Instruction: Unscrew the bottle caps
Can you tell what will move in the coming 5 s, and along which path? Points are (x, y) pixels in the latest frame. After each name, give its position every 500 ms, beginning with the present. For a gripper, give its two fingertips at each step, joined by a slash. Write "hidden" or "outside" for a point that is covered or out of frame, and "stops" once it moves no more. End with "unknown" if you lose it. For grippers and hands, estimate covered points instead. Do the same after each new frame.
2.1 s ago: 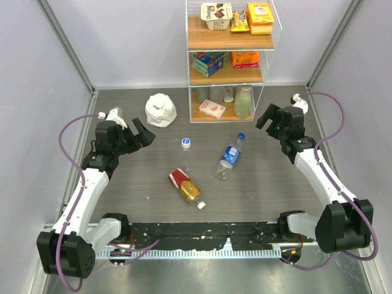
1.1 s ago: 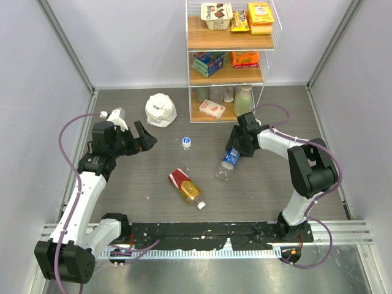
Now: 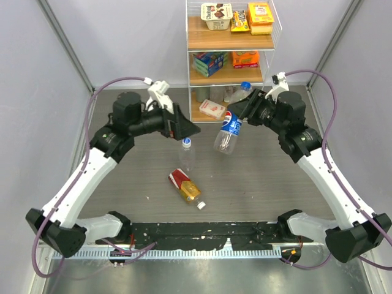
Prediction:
clear Pepsi bottle with blue label: (233, 120) (235, 121) (236, 120) (228, 128) (214, 139) (208, 145) (206, 146) (205, 146) (204, 149) (205, 154) (209, 154)
blue bottle cap: (246, 86) (246, 85) (249, 84) (237, 92) (225, 101) hidden hidden (214, 114) (214, 115) hidden hidden
robot's left gripper: (186, 123)/(200, 128) (226, 138)/(238, 144) (235, 141)/(242, 144) (226, 145)/(235, 149) (207, 159)/(217, 164) (203, 163)/(212, 168) (200, 164)/(210, 169) (198, 163)/(208, 169) (198, 163)/(207, 170) (202, 167)/(207, 177) (202, 143)/(216, 154)
robot's right gripper: (230, 107)/(239, 110) (230, 107)/(239, 110) (232, 107)/(241, 110) (227, 110)/(241, 112) (219, 105)/(233, 108) (209, 111)/(216, 113) (209, 110)/(216, 112) (210, 110)/(215, 111) (211, 110)/(214, 110) (214, 114)/(214, 110) (216, 110)/(219, 109)

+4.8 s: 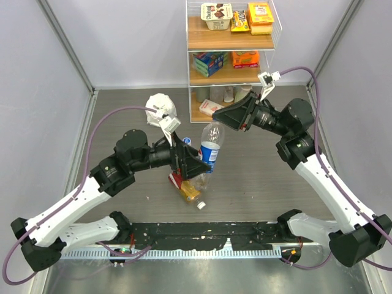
clear Pepsi bottle with blue label: (208, 155) (212, 151) (216, 147) (212, 148) (212, 158) (214, 168) (215, 170) (214, 164) (209, 153) stops
blue bottle cap: hidden hidden (232, 115) (227, 115) (229, 122) (232, 129) (233, 130) (232, 127) (224, 118) (224, 120) (226, 123)
robot's left gripper: (200, 153)/(211, 166) (207, 142)/(224, 152) (214, 149)/(224, 155) (211, 152)/(218, 157) (213, 165)/(217, 170) (222, 177)/(221, 183) (223, 177)/(222, 182) (219, 169)/(222, 173) (210, 159)/(216, 162) stops
robot's right gripper: (214, 114)/(215, 111) (226, 108)/(230, 109) (230, 108)/(234, 109) (224, 111)/(228, 111) (221, 121)/(222, 118) (230, 132)/(229, 125) (230, 132)/(229, 122) (225, 113)/(232, 104) (220, 107)/(235, 111) (217, 112)/(228, 117) (218, 118)/(224, 122)

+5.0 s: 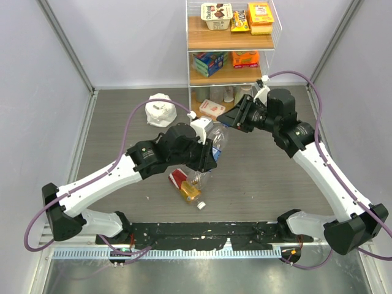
clear Pepsi bottle with blue label: (211, 156) (212, 157) (214, 162) (220, 171) (222, 170) (218, 166) (212, 154) (207, 154) (205, 155) (204, 157) (209, 162)
blue bottle cap: (226, 123) (227, 123) hidden (238, 135) (236, 131) (235, 132) (226, 121) (222, 122) (221, 123) (219, 124) hidden
robot's left gripper: (210, 161)/(216, 165) (211, 161)/(217, 165) (219, 167)/(223, 172) (229, 182)/(228, 188) (229, 179)/(229, 185) (221, 173)/(225, 178) (211, 160)/(217, 164) (206, 159)/(212, 162) (204, 160)/(211, 164) (203, 160)/(210, 164) (212, 168)/(217, 173)
robot's right gripper: (218, 119)/(223, 121) (219, 119)/(223, 121) (219, 119)/(220, 117) (232, 137)/(229, 129) (229, 133)/(226, 126) (222, 117)/(227, 106) (219, 107)/(234, 111) (219, 117)/(230, 121) (215, 120)/(221, 123) (213, 121)/(217, 122) (212, 125)/(213, 123)

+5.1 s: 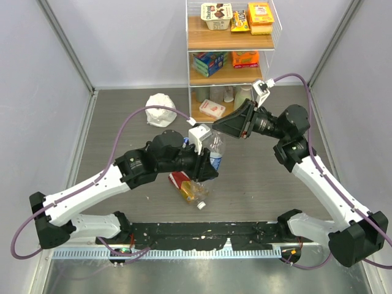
robot's left gripper: (214, 169)/(218, 174) (220, 173)/(224, 179) (217, 173)/(221, 178) (213, 169)/(218, 174) (211, 168)/(217, 172) (210, 167)/(215, 171) (209, 167)/(215, 171) (212, 171)/(217, 176) (216, 181)/(219, 187) (218, 183)/(220, 189) (217, 177)/(221, 183)
robot's right gripper: (212, 126)/(213, 123) (218, 133)/(215, 128) (215, 129)/(214, 116) (216, 111)/(229, 110) (211, 120)/(218, 120) (209, 123)/(218, 123) (210, 124)/(216, 124) (210, 130)/(214, 126) (209, 142)/(209, 135) (211, 142)/(210, 135) (214, 128)/(225, 113)

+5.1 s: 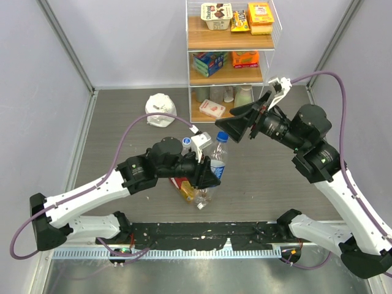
clear Pepsi bottle with blue label: (213, 168) (210, 161) (209, 161) (207, 161) (205, 162) (205, 168) (207, 172) (208, 172) (209, 170) stops
blue bottle cap: (222, 137) (220, 128) hidden hidden hidden (211, 136) (211, 136) (225, 154) (292, 172) hidden hidden
robot's left gripper: (216, 176)/(220, 181) (211, 166)/(217, 171) (208, 165)/(214, 169) (207, 165)/(213, 169) (206, 165)/(212, 169) (208, 172)/(213, 177) (213, 176)/(217, 182) (214, 175)/(218, 181) stops
robot's right gripper: (217, 120)/(230, 109) (215, 116)/(232, 116) (213, 123)/(225, 123) (212, 124)/(218, 124) (207, 125)/(213, 123) (204, 136)/(206, 131) (205, 142)/(205, 135) (207, 138)/(208, 127) (208, 126)/(215, 114) (209, 139)/(214, 125) (209, 144)/(209, 136)

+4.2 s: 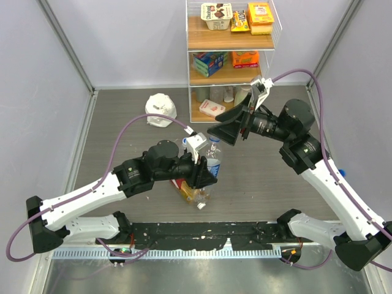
clear Pepsi bottle with blue label: (209, 169) (208, 168) (207, 167) (206, 165) (209, 153) (232, 137) (236, 137) (241, 138) stops
robot's left gripper: (213, 174)/(217, 179) (212, 173)/(216, 179) (213, 173)/(216, 179) (207, 165)/(221, 182) (198, 157)/(215, 171) (195, 156)/(213, 170) (193, 155)/(211, 169) (193, 156)/(212, 169) (193, 155)/(212, 169) (183, 153)/(204, 163) (160, 147)/(184, 151)
robot's right gripper: (208, 129)/(215, 117) (209, 144)/(211, 130) (209, 142)/(209, 137) (208, 140)/(210, 134) (218, 129)/(224, 124) (240, 114)/(249, 112) (246, 111)/(255, 110) (245, 117)/(253, 117) (237, 122)/(258, 121) (233, 115)/(256, 113) (208, 130)/(225, 120)

